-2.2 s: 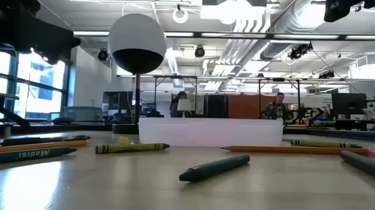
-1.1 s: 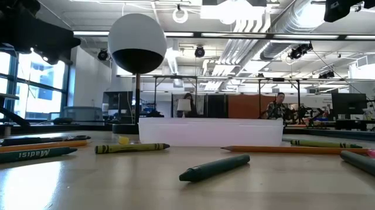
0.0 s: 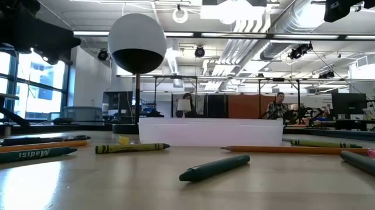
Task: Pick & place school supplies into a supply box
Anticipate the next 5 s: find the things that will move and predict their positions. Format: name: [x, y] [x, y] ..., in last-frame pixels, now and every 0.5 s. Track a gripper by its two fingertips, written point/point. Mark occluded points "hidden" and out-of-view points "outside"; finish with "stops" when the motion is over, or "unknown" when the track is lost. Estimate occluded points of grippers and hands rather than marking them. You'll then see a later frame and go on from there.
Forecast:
robot's left gripper: [81, 42]/[72, 34] [81, 42]/[72, 34] [81, 42]/[72, 34] [81, 42]/[72, 34] [81, 42]/[72, 34] [81, 42]/[72, 34] [81, 42]/[72, 34] [81, 42]/[72, 34] [81, 42]/[73, 34] [80, 39]/[69, 29] [73, 35]/[59, 23]

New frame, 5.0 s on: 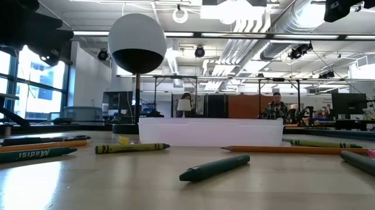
green pencil: [313, 142] [313, 142] [313, 142] [313, 142] [313, 142] [313, 142] [313, 142] [313, 142] [314, 142] [310, 126] [296, 105]
robot's left gripper: [73, 35]/[59, 23] [70, 26]/[55, 11] outside outside outside outside outside outside [111, 8]/[114, 1] stops
robot's right gripper: outside outside outside outside outside [285, 55]/[285, 57] [276, 121]/[281, 122] [277, 142]/[282, 141] [274, 149]/[280, 147] [274, 144]/[274, 144] [251, 88]/[251, 88]

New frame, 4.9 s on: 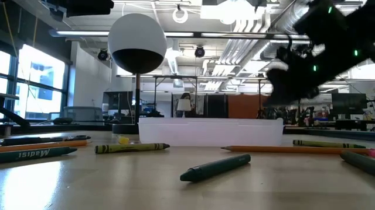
green pencil: [304, 105] [264, 107] [224, 110] hidden hidden hidden hidden hidden hidden hidden hidden
black pen: [45, 141] [45, 141] [45, 141] [45, 141] [45, 141] [45, 141] [45, 141] [45, 141] [47, 140] [51, 140] [56, 140]
robot's left gripper: [111, 9]/[114, 1] [111, 9]/[114, 1] [112, 6]/outside [112, 6]/outside [112, 12]/[114, 3] [91, 72]/[94, 63] [16, 136]/[16, 130] [27, 134]/[30, 128] [17, 155]/[20, 152] [10, 156]/[10, 159] [27, 155]/[27, 156]
robot's right gripper: [261, 103]/[261, 103] [211, 77]/[211, 77] [155, 108]/[155, 108] [163, 127]/[163, 127] [156, 119]/[158, 119] [155, 117]/[157, 117] [155, 117]/[157, 116] [153, 113]/[155, 113] [153, 88]/[155, 89] [171, 38]/[172, 42] [221, 29]/[217, 35]

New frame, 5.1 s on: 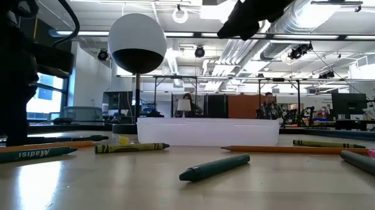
black pen: [57, 140] [125, 76] [183, 109] hidden hidden hidden hidden hidden hidden hidden hidden
robot's left gripper: [32, 153]/[32, 154] [112, 79]/[113, 79] [175, 114]/[176, 114] [178, 122]/[176, 123] [164, 87]/[160, 84] [101, 34]/[98, 32] [37, 51]/[39, 50] outside [10, 134]/outside outside [4, 162]/outside
robot's right gripper: [224, 29]/[220, 35] [229, 20]/[225, 25] [233, 26]/[230, 30] [235, 33]/[233, 37] [235, 32]/[233, 36] [240, 39]/[237, 42] [240, 41]/[237, 44] [238, 40]/[235, 43] [233, 37]/[231, 40] [232, 36]/[230, 39] [229, 31]/[227, 35]

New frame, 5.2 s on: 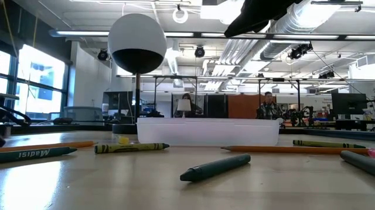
yellow highlighter: [122, 140] [122, 140] [122, 140] [122, 140] [122, 140] [122, 140] [122, 140] [122, 140] [115, 139] [109, 138] [106, 138]
robot's left gripper: outside [1, 160]/outside [82, 109]/[80, 109] [176, 79]/[176, 78] [203, 113]/[204, 113] [168, 85]/[166, 85] [102, 106]/[97, 106] [121, 121]/[111, 123] [127, 137]/[117, 140] [113, 152]/[107, 155] [117, 156]/[112, 159]
robot's right gripper: [229, 31]/[226, 34] [229, 31]/[226, 34] [224, 23]/[222, 26] [238, 38]/[235, 40] [240, 40]/[237, 42] [244, 44]/[240, 46] [243, 44]/[239, 46] [240, 41]/[236, 43] stops

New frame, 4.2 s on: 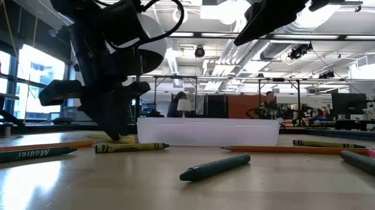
yellow highlighter: [111, 138] [108, 138] [104, 138] [104, 138] [103, 138] [104, 138] [110, 138] [113, 138] [118, 113] [190, 92] [205, 117]
robot's left gripper: [125, 138]/[116, 141] [118, 154]/[114, 157] [118, 155]/[112, 159] [112, 157]/[106, 160] [116, 149]/[112, 152] [118, 151]/[116, 154] [125, 152]/[126, 154] [128, 148]/[129, 148] [139, 111]/[141, 110] [211, 100]/[214, 99] [230, 126]/[234, 126]

